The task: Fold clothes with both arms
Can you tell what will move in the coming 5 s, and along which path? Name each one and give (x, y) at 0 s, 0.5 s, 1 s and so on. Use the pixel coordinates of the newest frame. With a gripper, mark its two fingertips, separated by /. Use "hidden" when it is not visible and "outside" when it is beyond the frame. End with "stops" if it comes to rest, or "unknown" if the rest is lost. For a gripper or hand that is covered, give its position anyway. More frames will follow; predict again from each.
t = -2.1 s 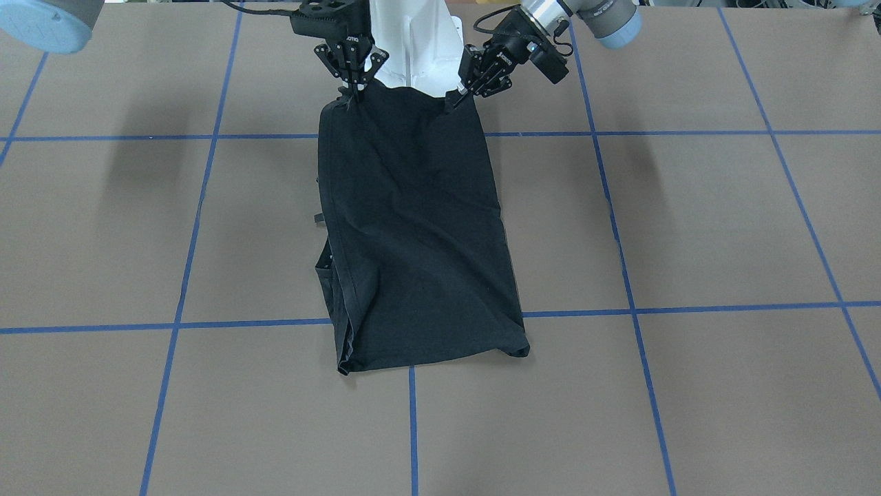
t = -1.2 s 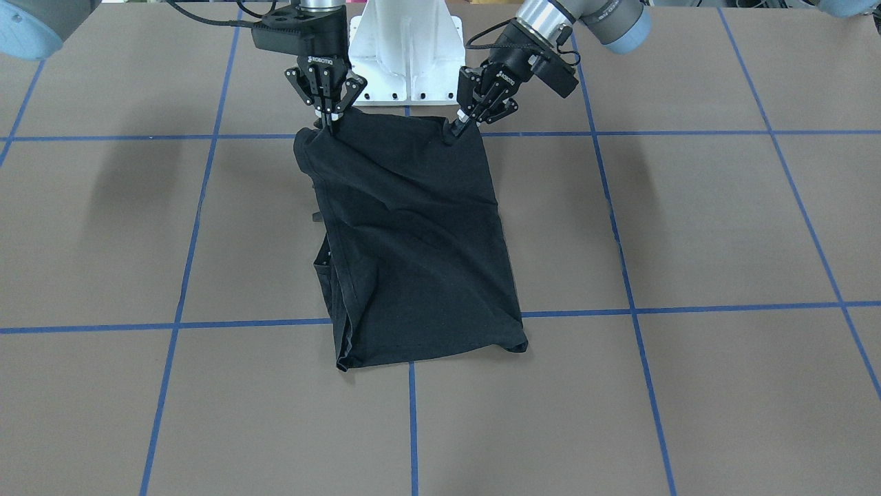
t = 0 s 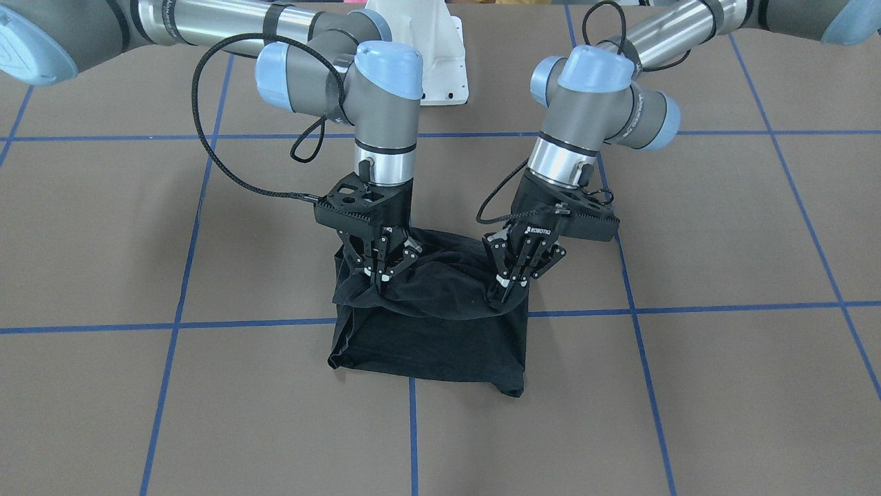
black garment: (431, 310) (435, 323) (439, 335) stops
robot's left gripper: (505, 300)/(502, 299) (519, 364)/(516, 364) (519, 400)/(508, 401) (563, 387)/(508, 380) (606, 348)/(553, 332) (610, 344)/(557, 328) (610, 344)/(557, 327) (608, 343)/(556, 327) (608, 343)/(555, 326) (612, 336)/(560, 319) (617, 324)/(564, 307)
robot's right gripper: (379, 291)/(377, 290) (376, 323)/(374, 322) (379, 338)/(376, 337) (408, 344)/(368, 333) (450, 293)/(397, 284) (442, 292)/(398, 290) (419, 321)/(396, 319) (431, 319)/(426, 319) (396, 366)/(396, 366) (330, 429)/(330, 429) (351, 425)/(349, 424)

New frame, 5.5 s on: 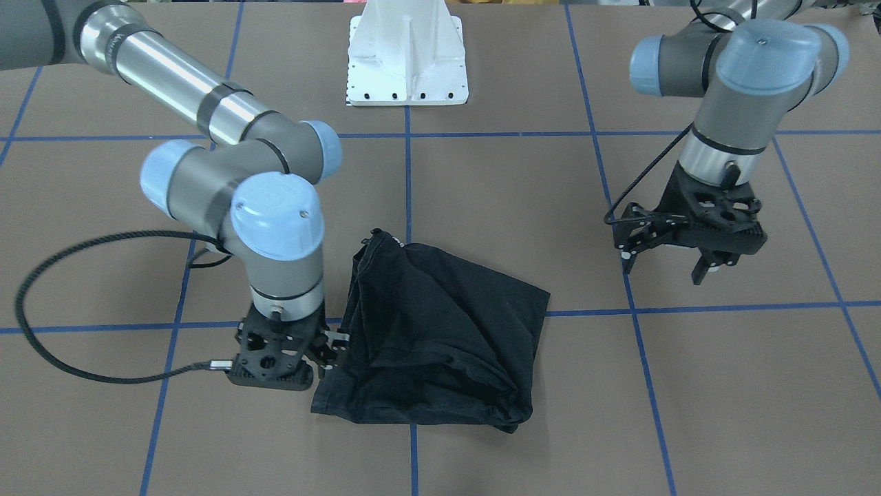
robot's left gripper: (694, 281)/(630, 271) (849, 246)/(780, 243) outside outside outside outside outside outside stops
robot's right gripper: (319, 372)/(280, 369) (176, 284)/(107, 287) (16, 238)/outside outside outside outside outside outside outside stops

